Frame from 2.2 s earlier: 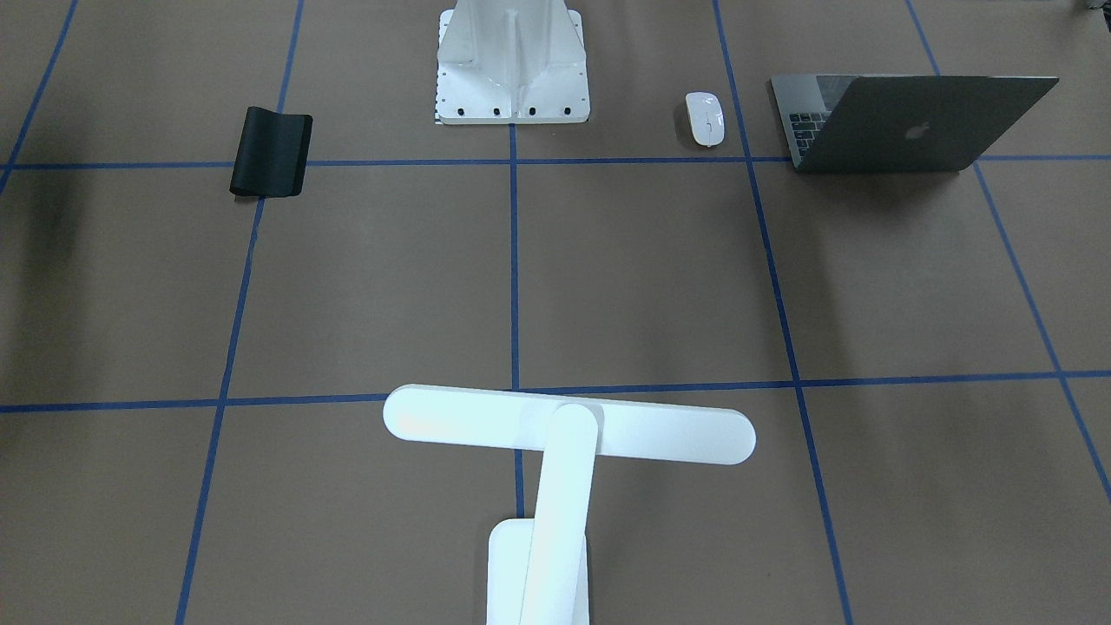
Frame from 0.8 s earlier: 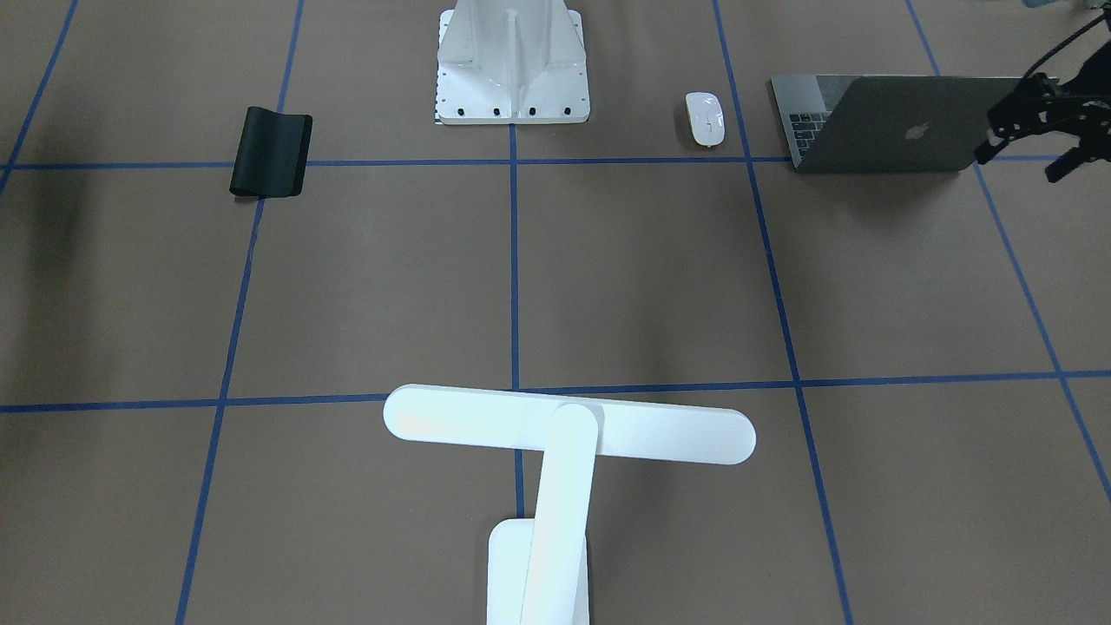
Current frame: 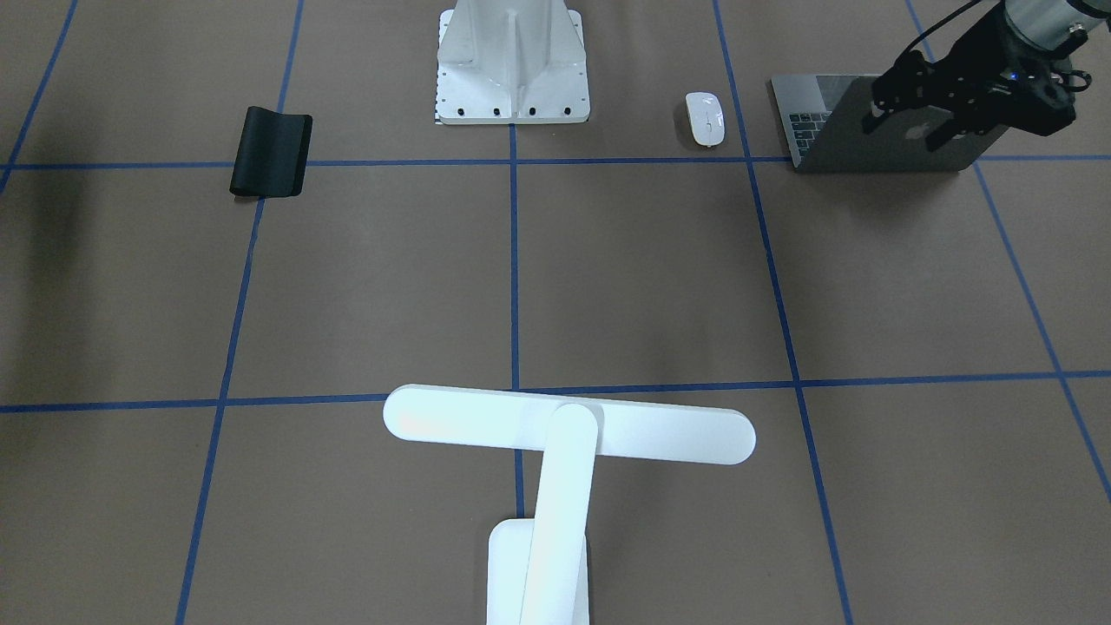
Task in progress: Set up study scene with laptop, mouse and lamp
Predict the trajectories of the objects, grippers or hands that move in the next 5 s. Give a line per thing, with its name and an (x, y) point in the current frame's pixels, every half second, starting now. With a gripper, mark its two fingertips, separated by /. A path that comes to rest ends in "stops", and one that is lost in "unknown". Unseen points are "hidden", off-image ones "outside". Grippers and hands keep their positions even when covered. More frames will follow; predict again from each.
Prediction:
robot's left gripper: (883, 132)/(826, 108) (877, 133)/(826, 94) (872, 129)/(825, 87) (865, 108)/(822, 65) (856, 107)/(816, 60) (857, 108)/(820, 59) (856, 106)/(822, 56) (854, 106)/(823, 55) (859, 104)/(832, 52) (865, 110)/(845, 64) (875, 112)/(860, 71)

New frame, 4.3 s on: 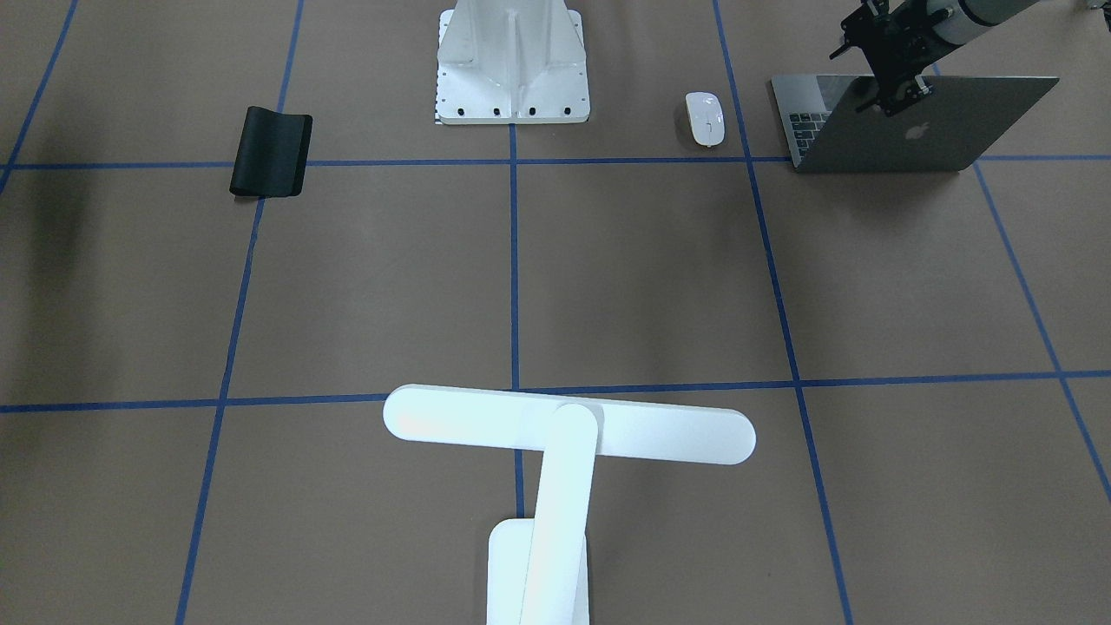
gray laptop: (906, 123) (906, 123) (906, 123) (906, 123) (905, 125) (903, 126) (897, 152) (888, 197) (847, 229) (805, 260) (768, 282)
robot's left gripper: (862, 108)/(840, 61) (871, 111)/(854, 67) (882, 115)/(870, 79) (884, 113)/(879, 92) (883, 107)/(882, 102) (884, 108)/(883, 105) (904, 112)/(904, 109) (868, 167)/(867, 164) (815, 195)/(814, 191) (756, 230)/(755, 226) (707, 252)/(706, 249)

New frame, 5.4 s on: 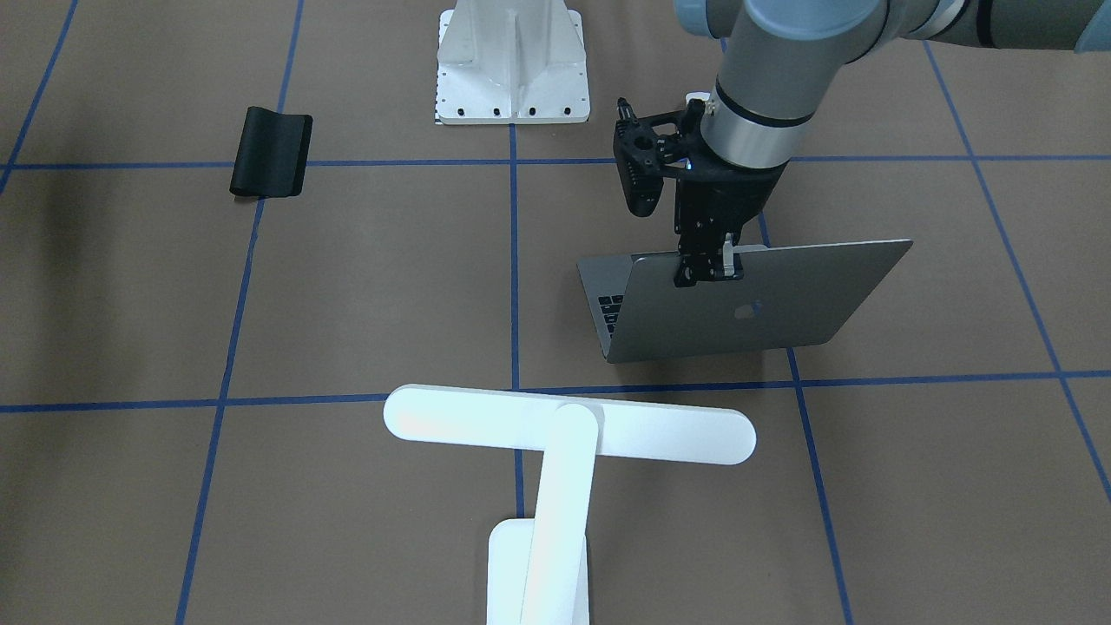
gray laptop: (736, 300) (717, 315) (698, 329) (680, 351) (673, 359) stops
robot's left gripper: (684, 283)/(682, 279) (655, 325)/(654, 321) (633, 332)/(633, 328) (613, 357)/(613, 353) (607, 358)/(607, 354) (612, 358)/(611, 354) (614, 365)/(610, 343) (619, 353)/(605, 303) (692, 314)/(665, 264) (796, 257)/(737, 212) (903, 242)/(831, 210)
robot's right gripper: outside outside outside outside outside outside outside outside outside (152, 170)/(95, 180) (250, 168)/(198, 177)

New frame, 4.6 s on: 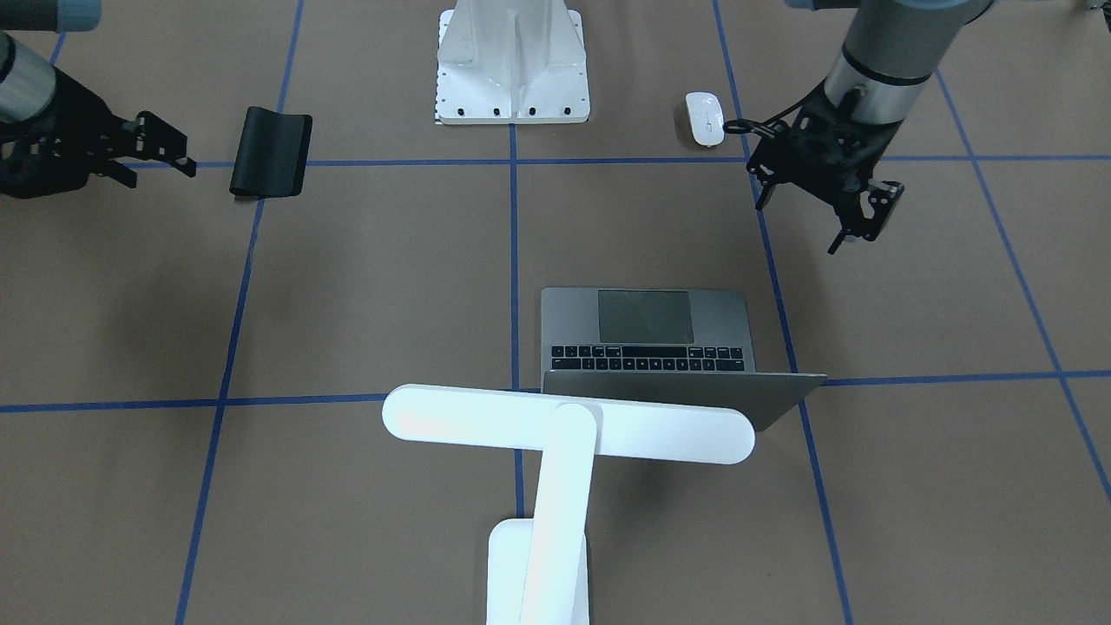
black mouse pad: (271, 151) (271, 151) (271, 151) (271, 151) (271, 151) (271, 151) (271, 151) (271, 152) (267, 162) (262, 175) (257, 189)
robot's left gripper: (823, 250)/(760, 209) (911, 242)/(838, 211) (916, 241)/(844, 212) (916, 242)/(844, 212) (919, 243)/(848, 213) stops
robot's right gripper: (185, 171)/(129, 181) (249, 163)/(199, 173) (248, 152)/(200, 161) (261, 141)/(218, 150) (262, 140)/(225, 147) (258, 142)/(227, 148) (250, 144)/(231, 148) (248, 145)/(233, 147) (242, 145)/(241, 145) (245, 149)/(243, 149) (241, 157)/(240, 157)

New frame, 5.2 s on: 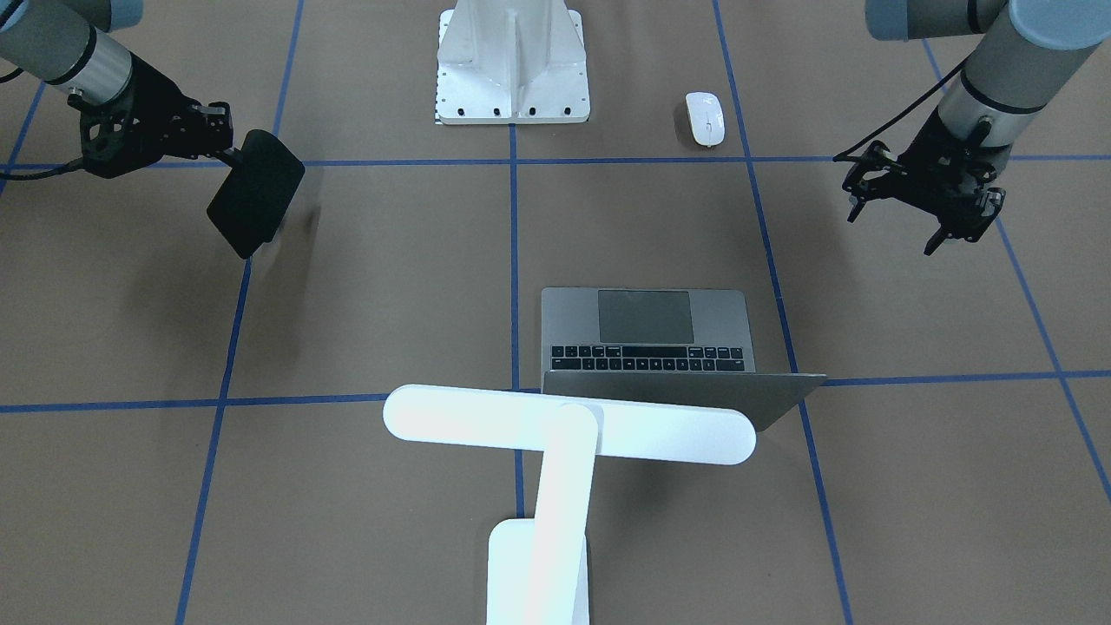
black mouse pad: (255, 193) (301, 255) (348, 318) (379, 351) (402, 365) (430, 384) stops
robot's left gripper: (924, 249)/(854, 219) (925, 250)/(856, 221) (928, 254)/(859, 226) (929, 255)/(859, 229) (928, 253)/(857, 231) (913, 227)/(841, 214) (818, 167)/(757, 161) (773, 137)/(720, 136) (751, 119)/(700, 120) (736, 116)/(687, 115) (730, 117)/(682, 114)
robot's right gripper: (241, 164)/(240, 164) (275, 210)/(274, 210) (334, 281)/(333, 281) (374, 317)/(373, 318) (385, 317)/(367, 322) (378, 310)/(302, 331) (292, 272)/(210, 302) (280, 258)/(197, 289) (284, 254)/(202, 285) (286, 252)/(205, 282) (289, 247)/(208, 277)

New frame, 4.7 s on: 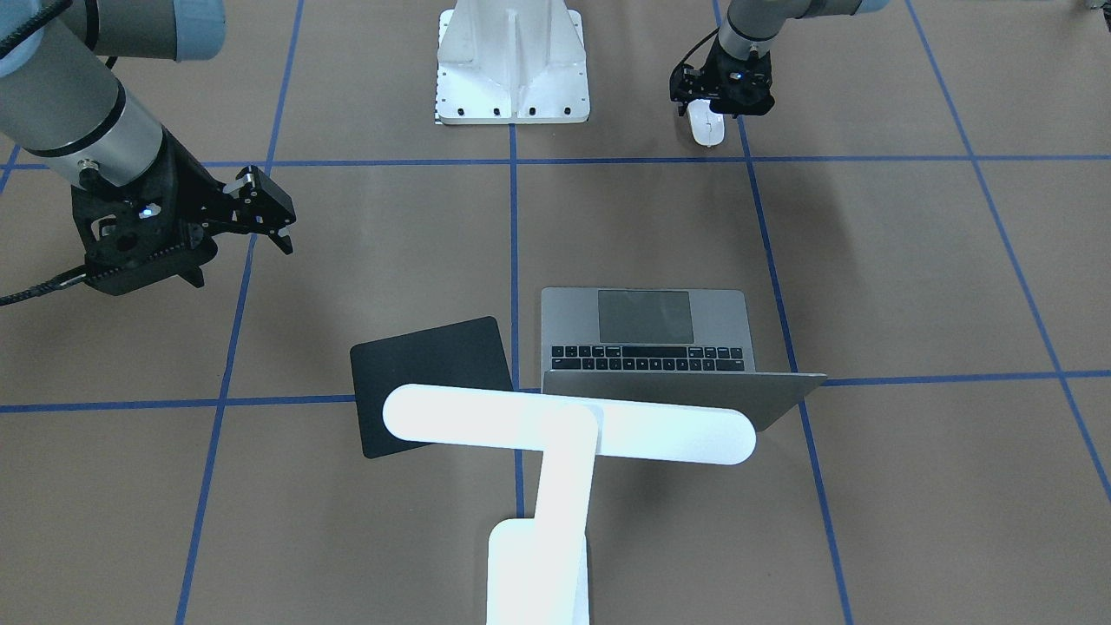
white computer mouse: (705, 118) (705, 118) (705, 118) (705, 118) (705, 118) (705, 118) (704, 119) (697, 129) (670, 173) (643, 217) (586, 271)
robot's left gripper: (732, 114)/(683, 112) (728, 119)/(684, 117) (725, 120)/(686, 118) (725, 121)/(687, 120) (723, 123)/(689, 121) (720, 123)/(689, 121) (715, 115)/(683, 113) (717, 135)/(684, 129) (668, 178)/(632, 171) (648, 235)/(608, 228) (582, 289)/(539, 283)
robot's right gripper: (286, 249)/(205, 279) (291, 246)/(211, 276) (293, 246)/(214, 276) (297, 246)/(218, 276) (301, 245)/(222, 275) (301, 245)/(222, 276) (300, 247)/(221, 276) (296, 249)/(217, 278) (288, 251)/(209, 279) (269, 256)/(189, 282) (240, 260)/(158, 284)

